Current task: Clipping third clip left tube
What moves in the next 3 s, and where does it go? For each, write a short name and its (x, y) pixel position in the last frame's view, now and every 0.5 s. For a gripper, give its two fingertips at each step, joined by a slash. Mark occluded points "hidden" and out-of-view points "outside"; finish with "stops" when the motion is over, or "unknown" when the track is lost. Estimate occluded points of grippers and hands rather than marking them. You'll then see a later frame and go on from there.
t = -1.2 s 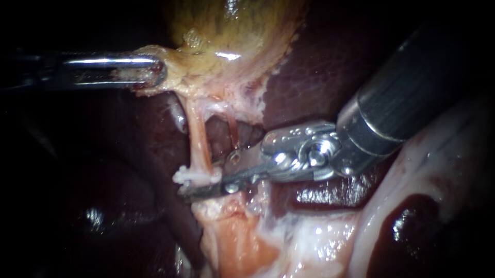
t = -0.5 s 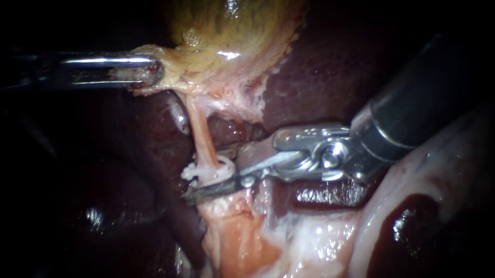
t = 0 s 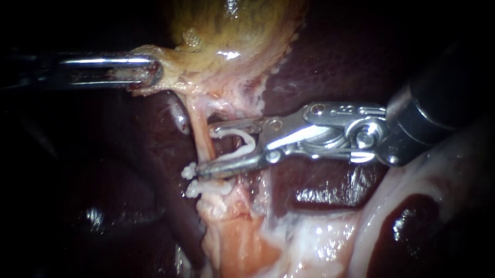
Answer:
white surgical clip: (230, 147) (212, 138) (195, 125) (190, 116) (188, 121) (189, 120) (188, 117)
right gripper: (193, 171)/(205, 130) (175, 160)/(186, 121) (157, 147)/(168, 110) (151, 137)/(161, 99) (147, 143)/(157, 106) (149, 135)/(156, 112) (152, 124)/(153, 114)

